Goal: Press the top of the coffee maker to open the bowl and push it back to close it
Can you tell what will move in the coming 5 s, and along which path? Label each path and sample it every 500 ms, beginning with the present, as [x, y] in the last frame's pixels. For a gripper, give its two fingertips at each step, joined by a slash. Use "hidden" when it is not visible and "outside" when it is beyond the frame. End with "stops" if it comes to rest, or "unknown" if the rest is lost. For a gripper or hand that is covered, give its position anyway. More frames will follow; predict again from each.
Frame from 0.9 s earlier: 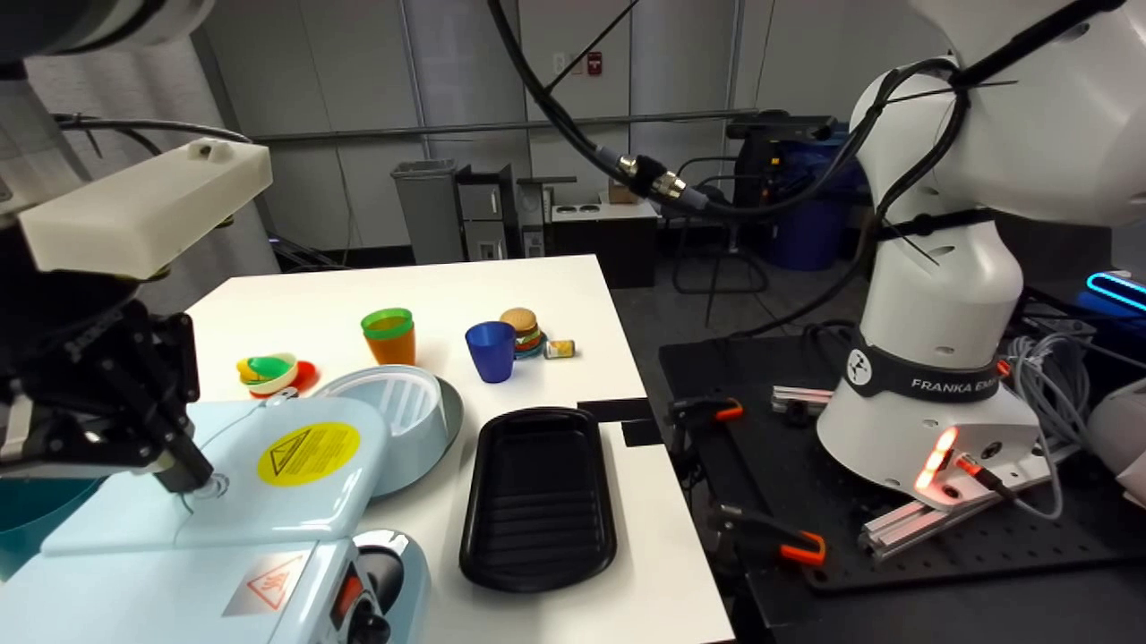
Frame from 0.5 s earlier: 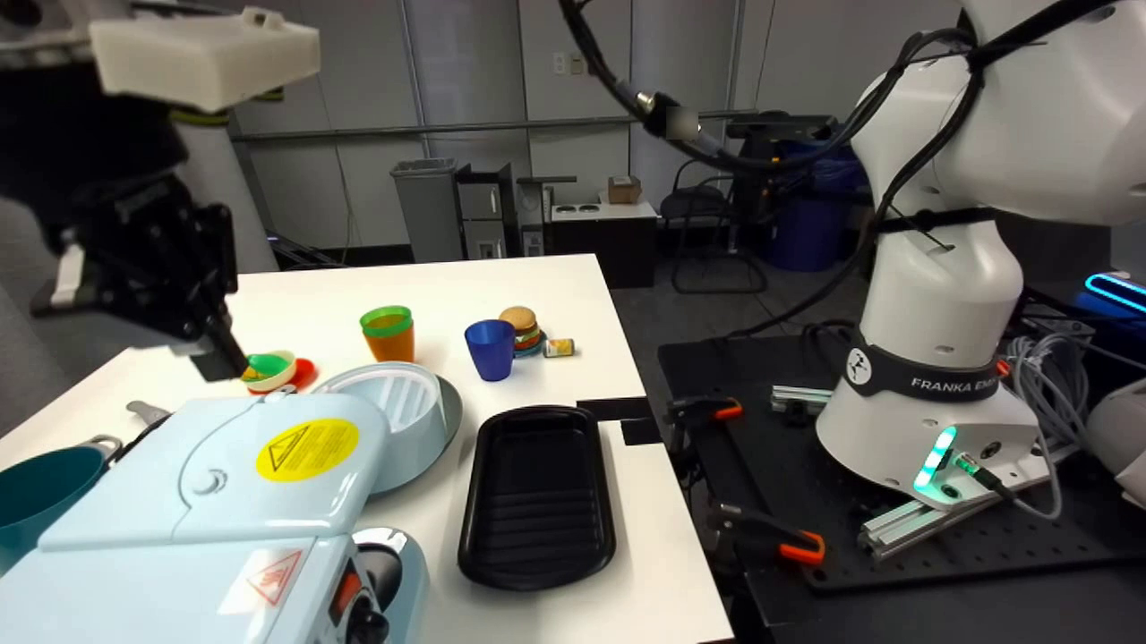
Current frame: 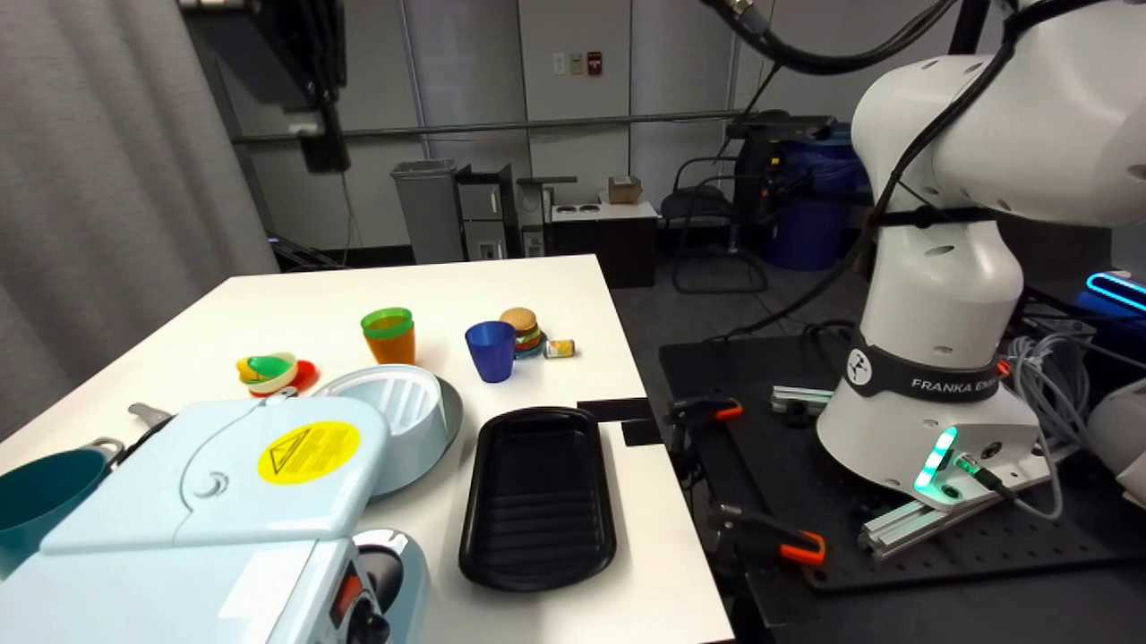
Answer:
light blue coffee maker bowl: [378, 426] [378, 426] [378, 426] [378, 426] [378, 426] [378, 426] [378, 426] [378, 426] [378, 426] [363, 447] [350, 466]
gripper: [330, 166]/[329, 167] [333, 107]/[332, 107] [317, 207]/[316, 208] [314, 263]/[313, 264] [317, 288]/[316, 289] [340, 312]/[339, 312] [378, 337]/[377, 337] [385, 347]/[384, 348] [389, 359]/[388, 360] [394, 371]/[394, 372] [366, 396]/[366, 396]

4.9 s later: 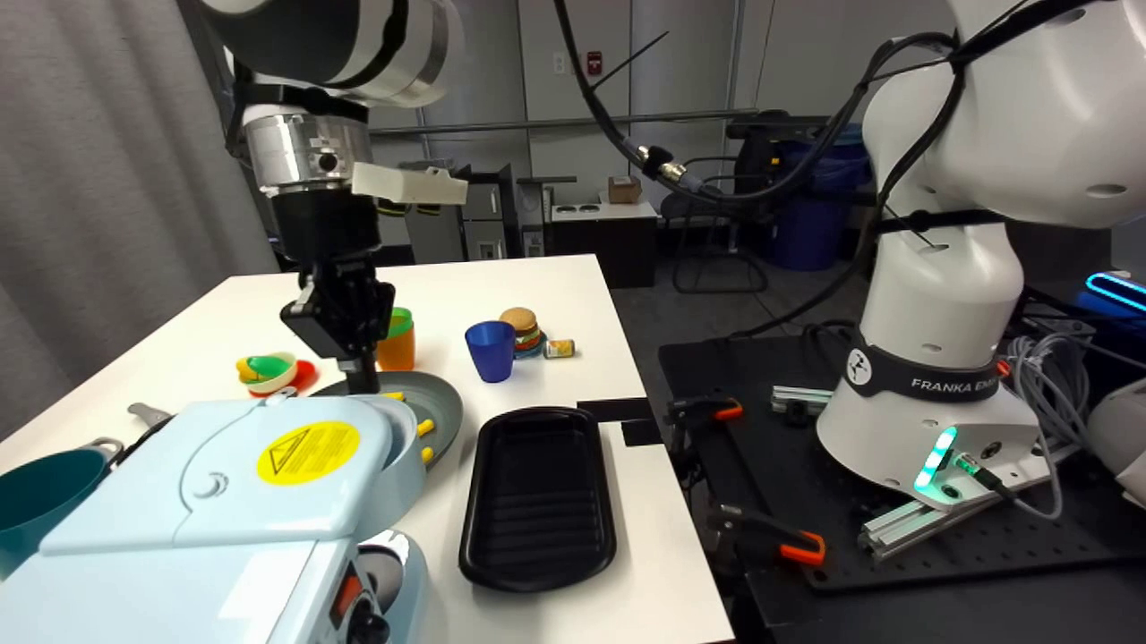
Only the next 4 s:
gripper: [369, 393]/[368, 394] [381, 397]/[381, 397] [390, 399]/[389, 399] [382, 374]/[381, 374] [382, 292]/[382, 292] [397, 245]/[397, 245] [415, 227]/[415, 228] [437, 238]/[436, 239] [451, 244]/[445, 252]

